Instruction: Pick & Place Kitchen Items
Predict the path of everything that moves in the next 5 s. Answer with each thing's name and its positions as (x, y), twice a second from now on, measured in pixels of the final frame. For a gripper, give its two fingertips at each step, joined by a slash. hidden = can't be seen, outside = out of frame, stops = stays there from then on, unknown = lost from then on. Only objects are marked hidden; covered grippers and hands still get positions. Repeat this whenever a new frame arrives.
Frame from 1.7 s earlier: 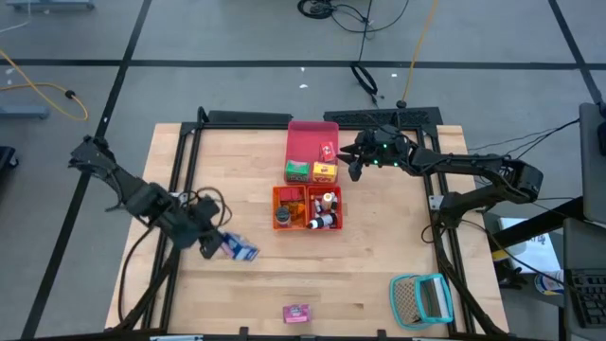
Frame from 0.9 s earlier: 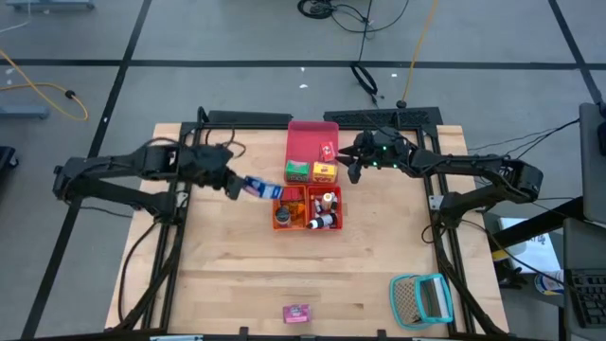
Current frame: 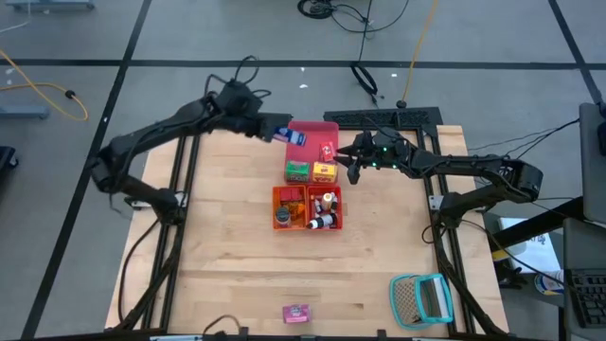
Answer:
blue carton: (290, 136) (293, 131) (297, 126) (299, 124) (304, 128) stops
robot's left gripper: (273, 132)/(273, 132) (286, 124)/(286, 124) (282, 122)/(282, 122) (286, 116)/(287, 116) (285, 115)/(289, 116) (284, 132)/(286, 135) (291, 173)/(291, 178) (282, 217)/(281, 223) (273, 271)/(270, 277) (275, 286)/(272, 292) (278, 296)/(273, 307)

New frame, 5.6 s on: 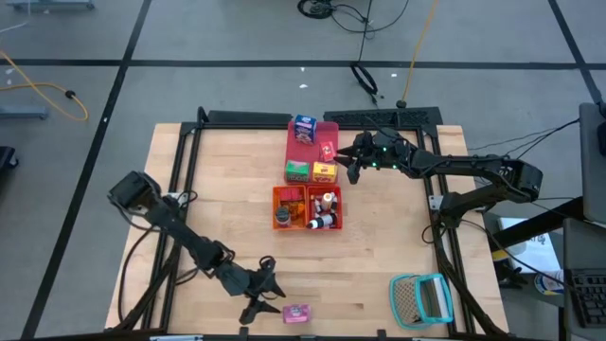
pink box: (296, 314) (298, 314) (299, 314) (302, 314) (305, 312) (309, 311) (312, 309) stops
robot's left gripper: (285, 298)/(280, 313) (290, 304)/(284, 318) (292, 301)/(287, 315) (294, 302)/(288, 317) (298, 301)/(293, 316) (300, 301)/(294, 316) (303, 298)/(300, 307) (306, 292)/(304, 297) (306, 289)/(303, 298) stops
robot's right gripper: (334, 158)/(336, 152) (334, 158)/(336, 153) (334, 158)/(336, 153) (334, 159)/(337, 154) (334, 159)/(337, 154) (335, 160)/(337, 155) (335, 160)/(337, 155) (330, 173)/(331, 167) (330, 219)/(328, 212) (340, 261)/(337, 251) (335, 296)/(331, 286)

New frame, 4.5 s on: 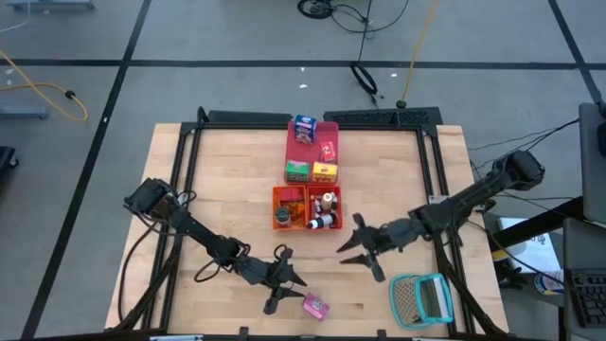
pink box: (315, 307) (315, 307) (315, 307) (314, 309) (310, 314) (308, 314) (309, 310) (311, 306) (316, 278) (318, 241) (312, 193)
robot's left gripper: (306, 287)/(304, 296) (307, 286)/(305, 295) (307, 284)/(305, 294) (307, 284)/(305, 293) (305, 287)/(303, 297) (300, 298)/(298, 307) (304, 288)/(302, 298) (304, 286)/(303, 296) (305, 285)/(303, 295) (306, 282)/(305, 292) (308, 278)/(307, 287)
robot's right gripper: (340, 261)/(337, 251) (335, 296)/(331, 286) (334, 309)/(331, 300) (333, 315)/(329, 306) (325, 323)/(321, 314) (321, 320)/(318, 310) (317, 310)/(317, 310) (320, 307)/(320, 307) (332, 290)/(332, 290) (329, 246)/(329, 246) (322, 197)/(322, 197)

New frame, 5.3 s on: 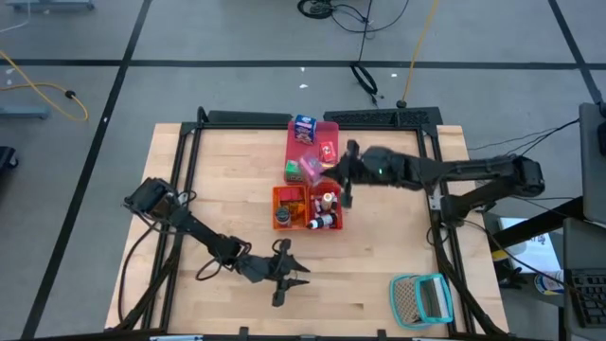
pink box: (311, 169) (310, 144) (306, 138) (303, 139) (304, 148) stops
robot's left gripper: (310, 274)/(309, 284) (316, 257)/(316, 267) (317, 255)/(317, 265) (317, 254)/(317, 264) (317, 254)/(317, 264) (317, 254)/(317, 264) (315, 249)/(316, 259) (290, 206)/(292, 215) (263, 184)/(267, 192) (248, 181)/(252, 188) (242, 181)/(246, 187)
robot's right gripper: (321, 175)/(321, 175) (320, 147)/(320, 147) (315, 137)/(315, 137) (311, 142)/(311, 142) (311, 143)/(311, 141) (309, 146)/(310, 143) (315, 164)/(315, 160) (350, 186)/(350, 184) (366, 193)/(366, 191) (370, 194)/(370, 192) (372, 197)/(372, 195)

